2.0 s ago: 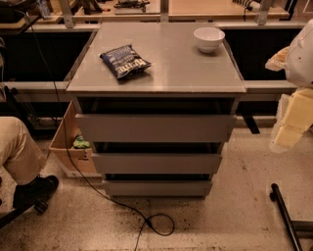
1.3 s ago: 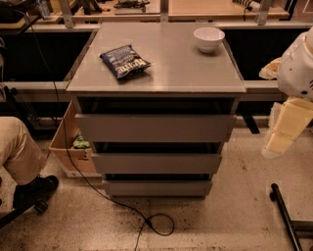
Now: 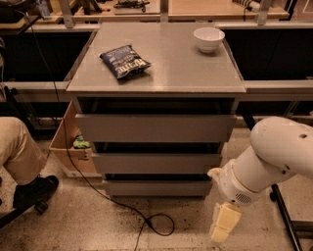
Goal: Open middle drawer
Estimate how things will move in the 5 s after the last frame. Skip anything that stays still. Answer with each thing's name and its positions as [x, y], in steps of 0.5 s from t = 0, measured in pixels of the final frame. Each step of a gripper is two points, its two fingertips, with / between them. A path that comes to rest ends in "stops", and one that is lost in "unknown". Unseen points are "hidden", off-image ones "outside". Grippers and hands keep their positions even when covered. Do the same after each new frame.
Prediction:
robot gripper: [209, 173]/[215, 242] [207, 176]/[213, 243] [197, 181]/[197, 241] [188, 178]/[184, 230] [177, 168]/[172, 214] [179, 167]/[172, 213] [180, 164]/[171, 208] [181, 156]/[169, 198] [177, 147]/[164, 186] [176, 143]/[163, 183] [176, 147]/[163, 183]

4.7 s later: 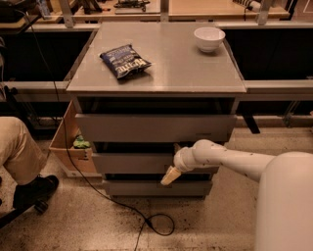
gray drawer: [157, 159] [157, 159] [157, 161] [157, 163] [157, 165] [157, 168] [156, 171] [157, 172] [157, 173] [157, 178] [157, 182]
robot gripper: [176, 144]/[163, 183] [176, 148]/[163, 183] [174, 153]/[165, 180] [174, 157]/[166, 180] [175, 156]/[165, 190] [172, 166]/[166, 188] [169, 175]/[167, 185] [170, 178]/[168, 193] [169, 179]/[166, 207] [168, 188]/[167, 216] [168, 197]/[168, 225]

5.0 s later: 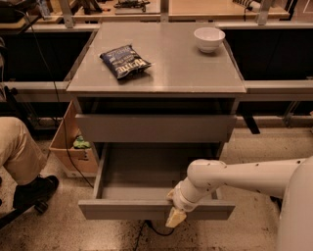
gray drawer: [157, 182] [157, 186] [157, 187] stops
black wheeled stand base: [295, 225] [295, 225] [295, 225] [295, 225] [295, 225] [295, 225] [295, 225] [292, 222] [284, 210] [278, 201] [278, 201]
robot gripper: [168, 197]/[168, 225] [167, 204]/[167, 219] [169, 201]/[171, 218] [173, 193]/[176, 218] [178, 185]/[182, 219] [181, 174]/[184, 214] [179, 179]/[179, 195] [176, 188]/[177, 190] [174, 192]/[175, 195] [173, 197]/[174, 200] [171, 203]/[172, 206]

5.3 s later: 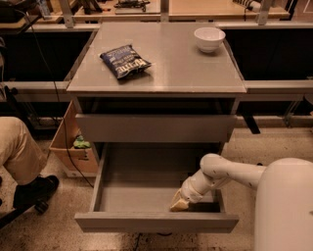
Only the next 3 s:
gray drawer: [157, 189] [157, 192] [157, 200] [157, 202] [157, 204] stops
robot gripper: [170, 207]/[171, 210] [170, 214]/[172, 217] [172, 227]/[173, 230] [174, 222]/[175, 225] [176, 216]/[178, 220] [180, 207]/[181, 210] [187, 189]/[188, 193]

